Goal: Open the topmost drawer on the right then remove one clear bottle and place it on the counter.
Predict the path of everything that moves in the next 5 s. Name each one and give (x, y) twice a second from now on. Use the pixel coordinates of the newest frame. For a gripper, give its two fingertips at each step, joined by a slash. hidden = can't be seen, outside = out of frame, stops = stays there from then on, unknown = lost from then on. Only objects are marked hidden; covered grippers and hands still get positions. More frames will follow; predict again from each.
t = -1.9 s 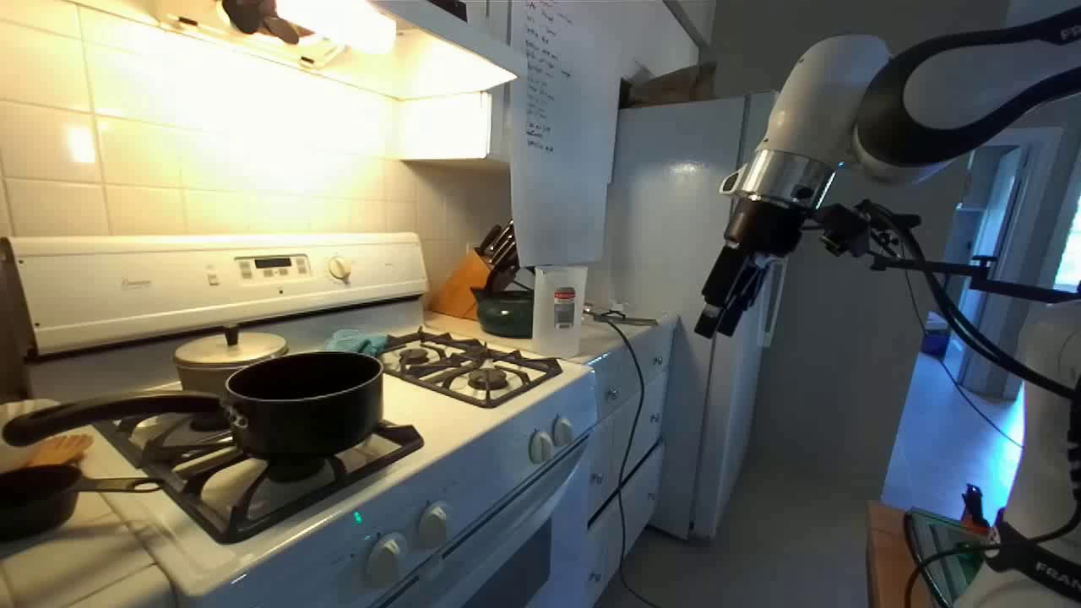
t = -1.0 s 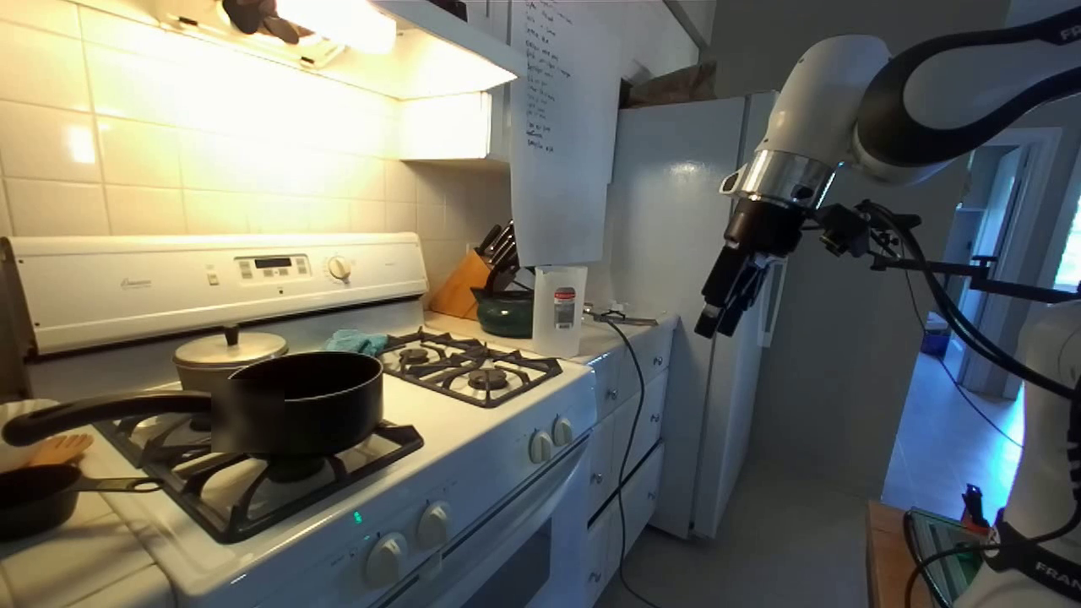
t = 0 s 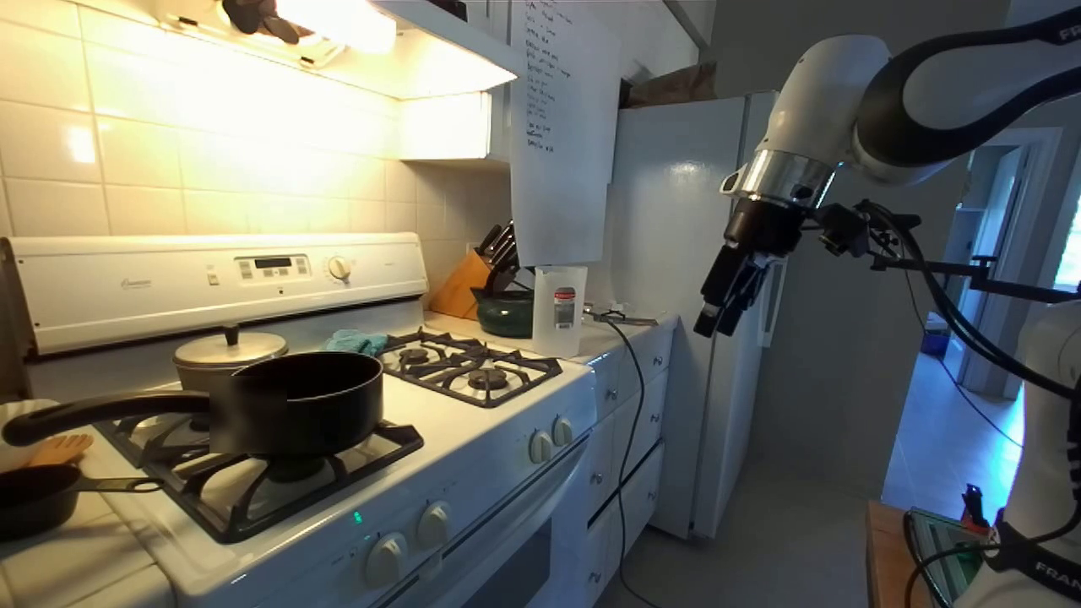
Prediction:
gripper: (722, 332)/(702, 334) (711, 303)/(677, 292) (736, 299)/(696, 282) (761, 318)/(722, 299) (762, 319)/(722, 301) (760, 321)/(721, 304) (770, 329)/(735, 308) (749, 331)/(718, 305) (741, 366)/(716, 338) (743, 390)/(720, 363) (714, 379)/(698, 350)

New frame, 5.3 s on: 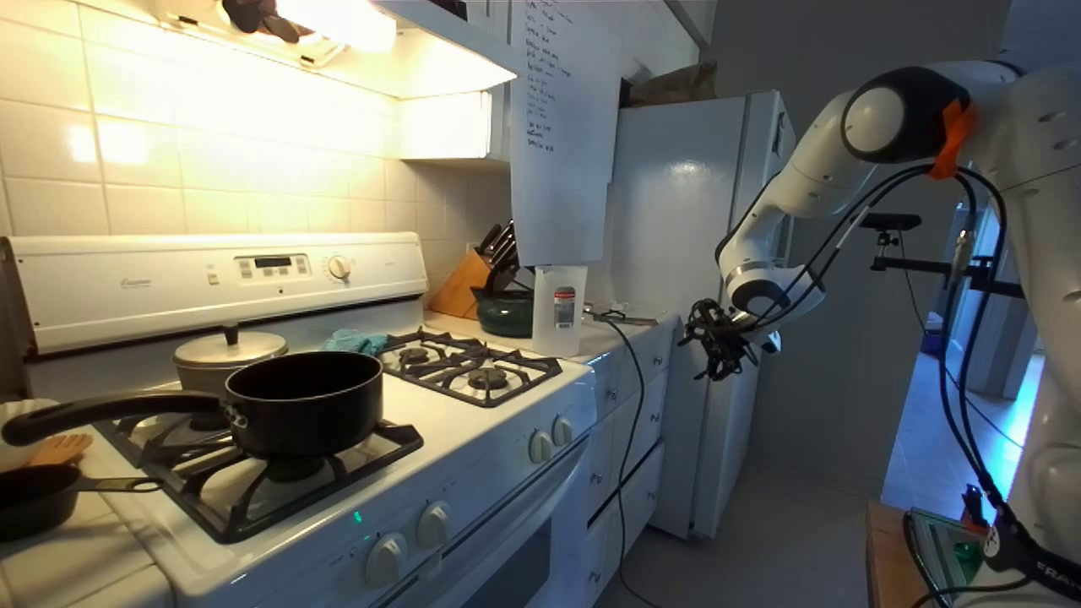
gripper: (697, 378)/(681, 348) (683, 404)/(663, 376) (657, 400)/(635, 374) (649, 411)/(626, 385) (650, 411)/(627, 386) (645, 414)/(622, 390) (649, 421)/(629, 395) (646, 402)/(628, 376) (636, 415)/(618, 388) (631, 419)/(612, 392) (640, 420)/(620, 393)

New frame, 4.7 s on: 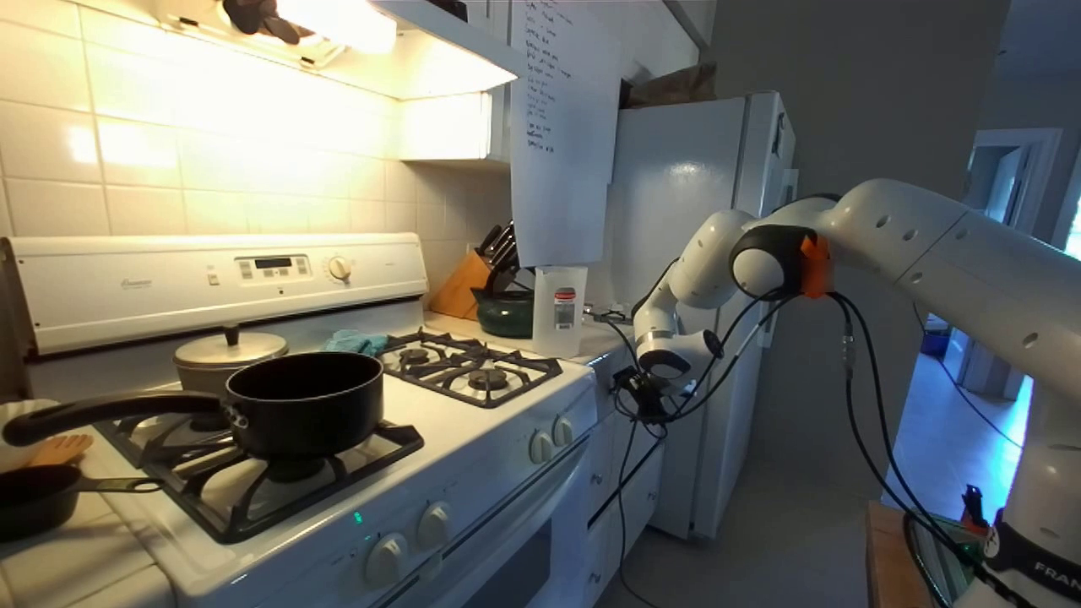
white drawer: (632, 372) (638, 381) (644, 390) (650, 399) stops
gripper: (633, 419)/(613, 392) (646, 421)/(625, 395) (671, 430)/(651, 403) (736, 477)/(712, 449) (771, 491)/(743, 463) (782, 443)/(747, 420) (768, 407)/(728, 395) (755, 375)/(716, 369) (748, 367)/(710, 368) (725, 332)/(696, 341) (691, 330)/(672, 338)

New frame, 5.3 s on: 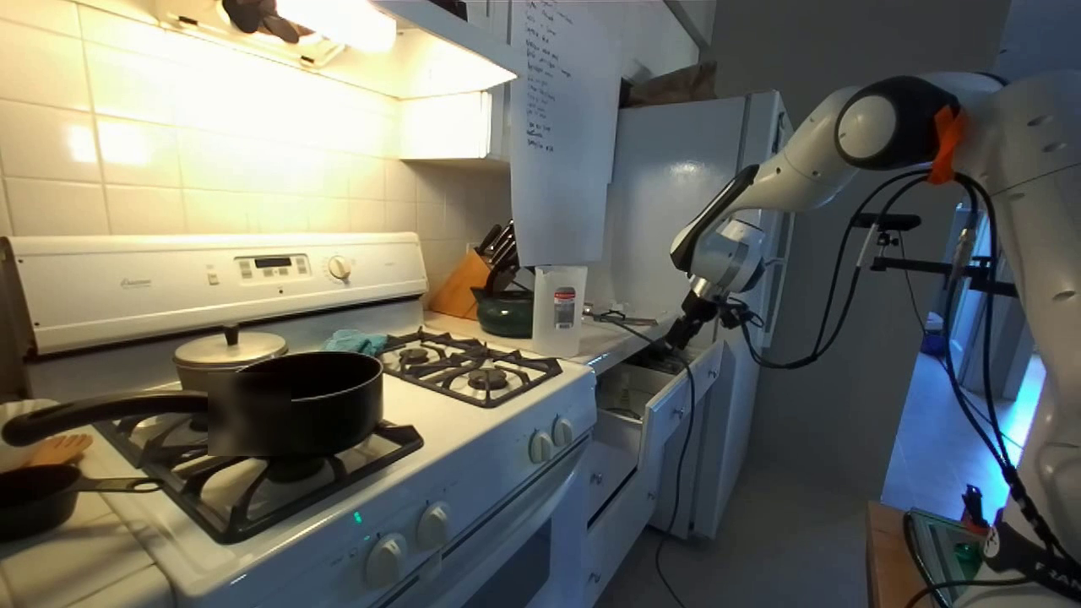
gripper: (680, 348)/(666, 355) (677, 356)/(664, 363) (661, 359)/(649, 367) (652, 363)/(639, 374) (643, 367)/(630, 377) (639, 369)/(628, 377) (633, 369)/(629, 371) (639, 370)/(631, 373) (667, 368)/(647, 378) (656, 369)/(637, 379) (680, 379)/(668, 390)

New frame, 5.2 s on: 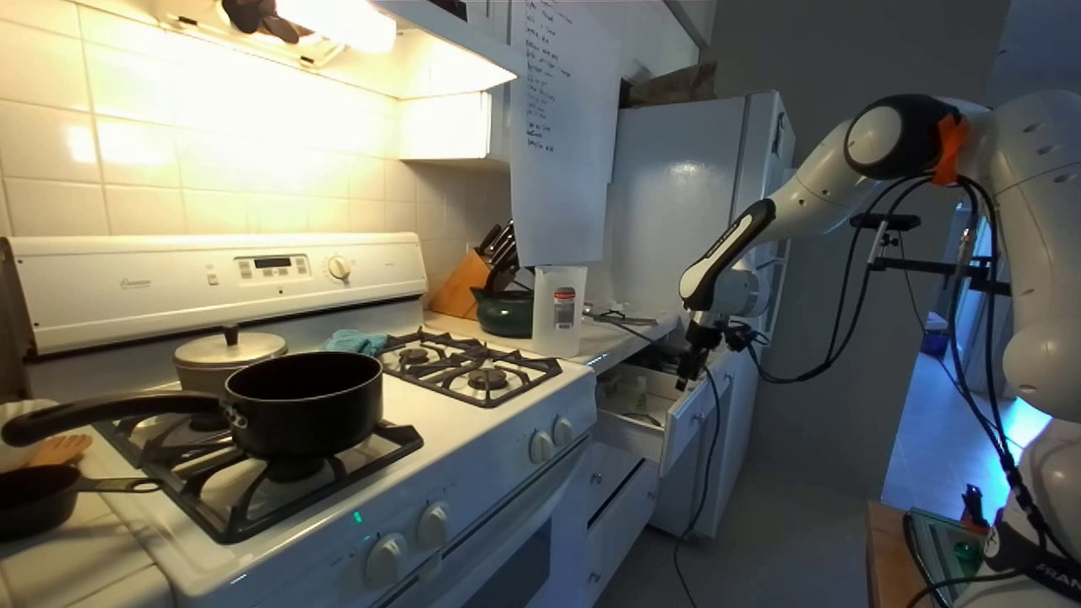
small clear bottle: (638, 395) (641, 397) (642, 397) (642, 397) (642, 397) (642, 397) (643, 387) (647, 363) (651, 339) (650, 317) (648, 295)
gripper: (692, 379)/(681, 389) (667, 360)/(652, 372) (658, 369)/(640, 380) (659, 372)/(639, 381) (652, 379)/(636, 387) (641, 383)/(635, 385) (639, 378)/(633, 380) (637, 356)/(632, 357) (653, 329)/(647, 329) (657, 289)/(652, 289) (653, 275)/(648, 275)

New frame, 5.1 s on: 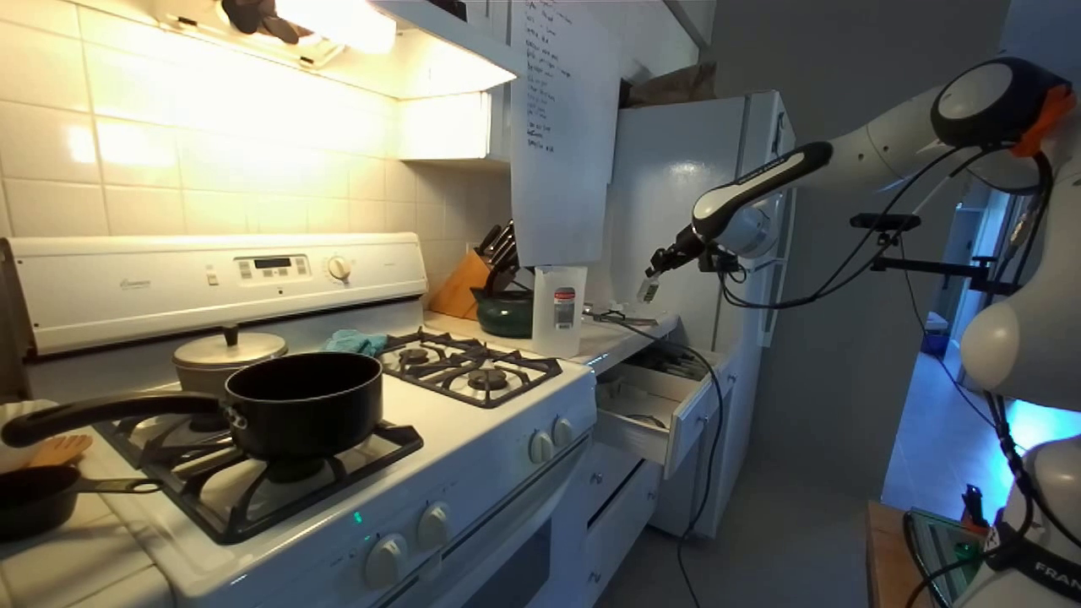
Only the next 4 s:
small clear bottle: (647, 289) (632, 290) (611, 300) (596, 315) stops
gripper: (653, 275)/(648, 275) (638, 277)/(633, 278) (613, 286)/(607, 286) (598, 301)/(592, 301) (598, 309)/(593, 309) (599, 307)/(589, 308) (608, 287)/(589, 290) (619, 253)/(600, 258) (635, 246)/(613, 249)

